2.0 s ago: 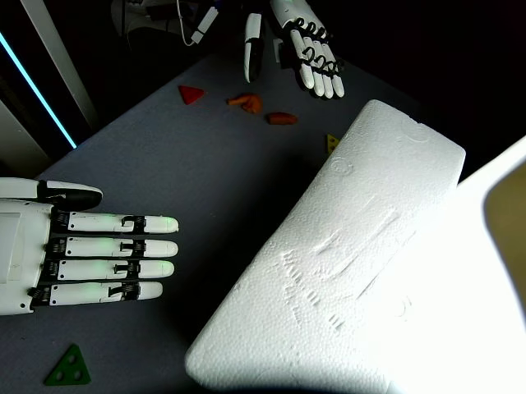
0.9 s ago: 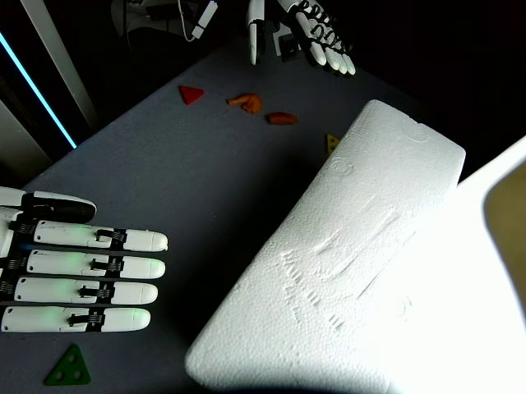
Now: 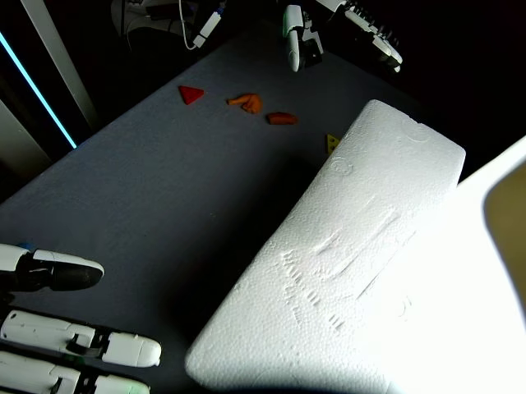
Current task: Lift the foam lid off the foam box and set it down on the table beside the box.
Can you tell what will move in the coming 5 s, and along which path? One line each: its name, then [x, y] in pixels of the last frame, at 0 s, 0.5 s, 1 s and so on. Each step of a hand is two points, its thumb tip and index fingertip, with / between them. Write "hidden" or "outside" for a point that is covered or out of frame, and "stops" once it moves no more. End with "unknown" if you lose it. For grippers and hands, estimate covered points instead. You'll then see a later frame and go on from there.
white foam lid: [345, 256] [345, 256] [345, 256] [345, 256] [345, 256] [345, 256] [347, 257] [348, 256] [349, 254] [349, 253] [331, 232]
left robot hand: [103, 273]/[159, 354] [140, 297]/[197, 383] [156, 329]/[211, 392] [169, 341]/[219, 392] [188, 337]/[234, 392] [198, 330]/[242, 392] [207, 325]/[245, 392] [212, 320]/[246, 392] [213, 317]/[244, 392] [215, 314]/[242, 392] [178, 284]/[233, 392]
right robot hand: [295, 71]/[399, 63] [311, 83]/[415, 74] [324, 95]/[421, 84] [331, 106]/[424, 98] [337, 118]/[427, 116] [341, 124]/[436, 124] [343, 129]/[439, 131] [344, 132]/[438, 132] [344, 133]/[434, 128] [344, 134]/[431, 124] [335, 106]/[423, 87]

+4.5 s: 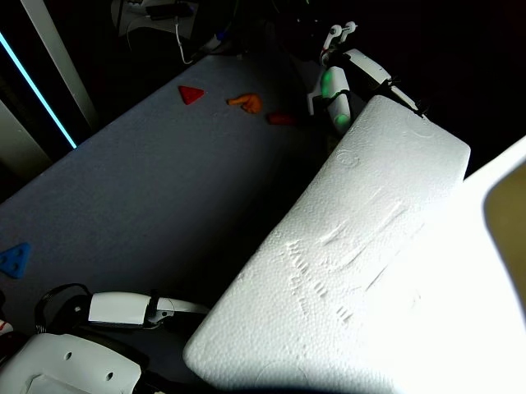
white foam lid: [349, 253] [331, 232] [312, 212] [266, 185] [246, 175] [233, 176] [217, 182] [208, 191] [206, 204] [201, 209] [198, 209]
left robot hand: [215, 314]/[242, 392] [178, 284]/[233, 392] [140, 254]/[223, 389] [89, 220]/[166, 338] [70, 209]/[139, 306] [76, 211]/[139, 297] [75, 212]/[136, 290] [79, 220]/[136, 294] [90, 234]/[141, 306] [88, 233]/[138, 308] [80, 236]/[133, 305]
right robot hand: [344, 134]/[431, 124] [335, 106]/[423, 87] [326, 79]/[416, 49] [307, 62]/[394, 34] [292, 51]/[375, 28] [278, 57]/[355, 38] [262, 65]/[333, 55] [251, 76]/[320, 74] [247, 90]/[313, 91] [240, 95]/[308, 100] [237, 93]/[307, 98]

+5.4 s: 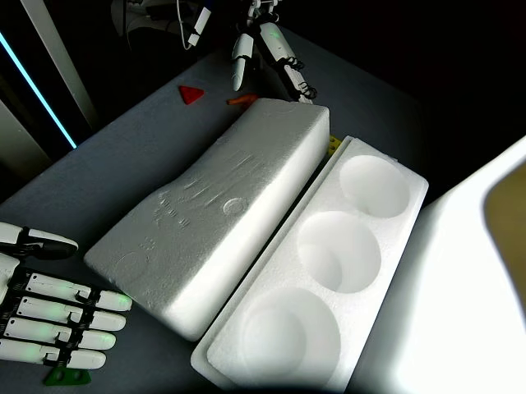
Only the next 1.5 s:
left robot hand: [77, 247]/[131, 303] [68, 260]/[124, 309] [69, 242]/[126, 283] [101, 190]/[168, 218]
right robot hand: [236, 89]/[306, 98] [238, 87]/[312, 107] [245, 73]/[332, 90] [236, 70]/[313, 83]

